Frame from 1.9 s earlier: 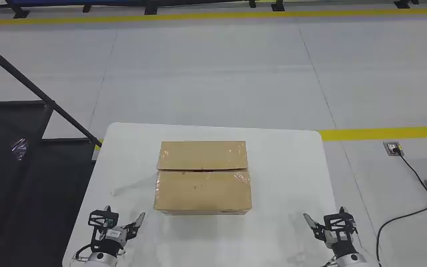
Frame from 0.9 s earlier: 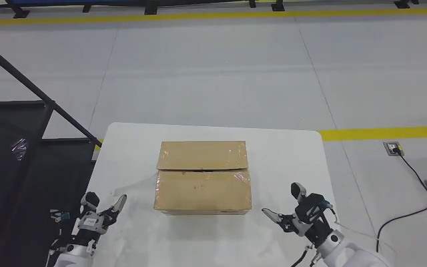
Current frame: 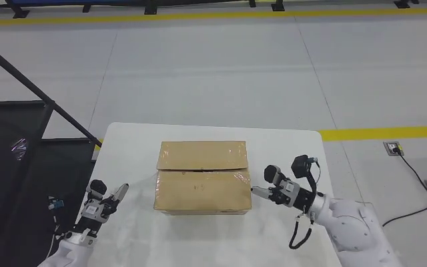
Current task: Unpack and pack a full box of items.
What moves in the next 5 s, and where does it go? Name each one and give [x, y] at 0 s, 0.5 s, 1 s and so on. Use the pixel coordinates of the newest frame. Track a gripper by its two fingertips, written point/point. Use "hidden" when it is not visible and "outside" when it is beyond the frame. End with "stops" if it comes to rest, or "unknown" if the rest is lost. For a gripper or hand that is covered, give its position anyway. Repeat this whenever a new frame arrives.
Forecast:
robot's left gripper: [96, 182]/[127, 185] [98, 182]/[129, 186] [102, 183]/[133, 187] [117, 186]/[149, 201] [133, 202]/[162, 227] [133, 202]/[163, 228] [134, 202]/[165, 226] [134, 201]/[166, 225] [135, 203]/[166, 226] [133, 204]/[165, 225] [119, 201]/[153, 221]
robot's right gripper: [252, 191]/[267, 169] [249, 184]/[254, 172] [251, 192]/[246, 175] [243, 259]/[238, 218] [245, 263]/[236, 222] [254, 210]/[240, 187] [244, 178]/[235, 187] [232, 150]/[227, 166] [219, 113]/[228, 127] [219, 113]/[234, 129] [204, 127]/[212, 138]

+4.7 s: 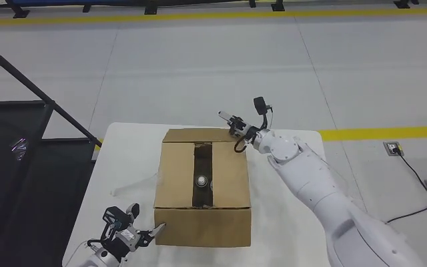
robot's left gripper: [133, 204]/[165, 225] [103, 201]/[138, 218] [96, 205]/[132, 221] [112, 200]/[148, 223] [116, 184]/[155, 199] [89, 192]/[131, 199] [91, 198]/[130, 201] [88, 195]/[130, 201] [117, 184]/[161, 210] [176, 165]/[205, 183] [187, 172]/[215, 186]
robot's right gripper: [220, 112]/[233, 128] [190, 148]/[201, 158] [178, 155]/[193, 168] [163, 149]/[174, 161] [143, 172]/[153, 175] [158, 172]/[161, 169] [204, 191]/[193, 175] [221, 207]/[209, 184] [257, 199]/[238, 176] [297, 205]/[275, 184] [300, 204]/[276, 182]

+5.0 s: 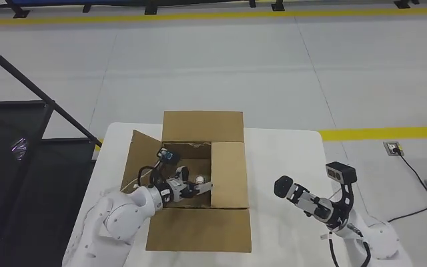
robot's left gripper: [185, 171]/[213, 186] [214, 176]/[232, 180] [218, 170]/[233, 176] [224, 164]/[237, 169] [233, 158]/[248, 165] [242, 157]/[260, 167] [258, 159]/[279, 168] [264, 163]/[288, 170] [264, 163]/[289, 168] [257, 149]/[278, 154] [197, 143]/[207, 154]
robot's right gripper: [300, 203]/[276, 182] [316, 204]/[289, 184] [321, 207]/[291, 186] [300, 178]/[288, 177] [278, 177]/[270, 183] [302, 171]/[282, 173] [360, 196]/[327, 178] [352, 193]/[321, 181] [353, 189]/[321, 179] [344, 183]/[318, 168] [253, 186]/[268, 161]

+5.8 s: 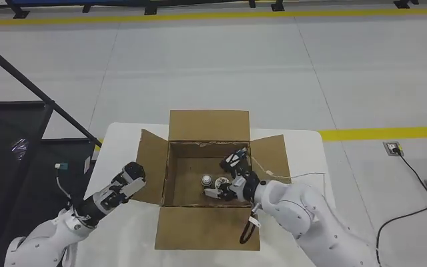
slim spray can: [207, 182] [207, 182] hidden [262, 157] [293, 170] [313, 180] [311, 184] [310, 186] [310, 186] [310, 186] hidden
robot's left gripper: [140, 166]/[143, 181] [113, 170]/[109, 173] stops
robot's right gripper: [204, 193]/[232, 167] [191, 193]/[215, 165] [197, 184]/[207, 173] [205, 159]/[216, 151] [303, 163]/[317, 162] [306, 179]/[318, 180] [305, 172]/[337, 177] [227, 163]/[266, 140] [207, 191]/[233, 166] [213, 194]/[231, 178] [209, 176]/[221, 167]

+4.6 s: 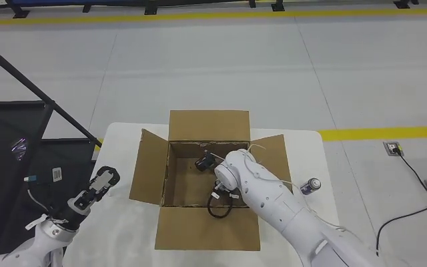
white patterned round container: hidden hidden [294, 186] [306, 211] stops
robot's left gripper: [113, 170]/[109, 173] [113, 170]/[109, 173] [113, 170]/[109, 173] [113, 170]/[109, 173] [113, 170]/[109, 173] [113, 170]/[109, 173] [95, 173]/[91, 174] [94, 175]/[91, 176] [101, 173]/[98, 175] [115, 172]/[112, 174] [112, 172]/[107, 174]
robot's right gripper: [215, 192]/[228, 181] [214, 175]/[227, 165] [296, 190]/[314, 188] [299, 212]/[314, 213] [298, 212]/[316, 215] [300, 188]/[337, 193] [265, 172]/[294, 167] [249, 170]/[276, 162] [270, 181]/[303, 170] [298, 210]/[334, 212] [292, 209]/[325, 213]

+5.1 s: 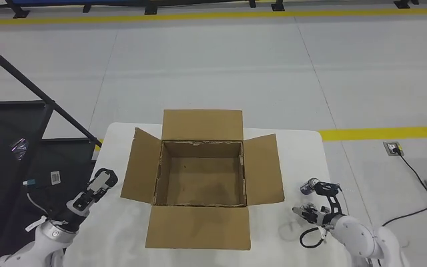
slim spray can: [310, 186] [310, 186] [310, 186] [310, 186] [310, 186] [310, 186] [310, 186] [310, 186] [310, 186] [270, 167] [229, 148]
white patterned round container: [307, 211] [315, 190] [277, 168] [207, 161] [199, 177] [198, 178] stops
robot's left gripper: [111, 172]/[106, 174] [109, 171]/[103, 173] [104, 172]/[98, 174] [98, 176]/[88, 178] stops
robot's right gripper: [292, 209]/[324, 213] [304, 202]/[318, 204] [271, 163]/[290, 156] [196, 169]/[208, 158] [190, 184]/[206, 170] [177, 173]/[205, 150] [212, 166]/[251, 144] [296, 175]/[335, 181] [298, 181]/[328, 187] [308, 166]/[318, 167] [222, 148]/[231, 142]

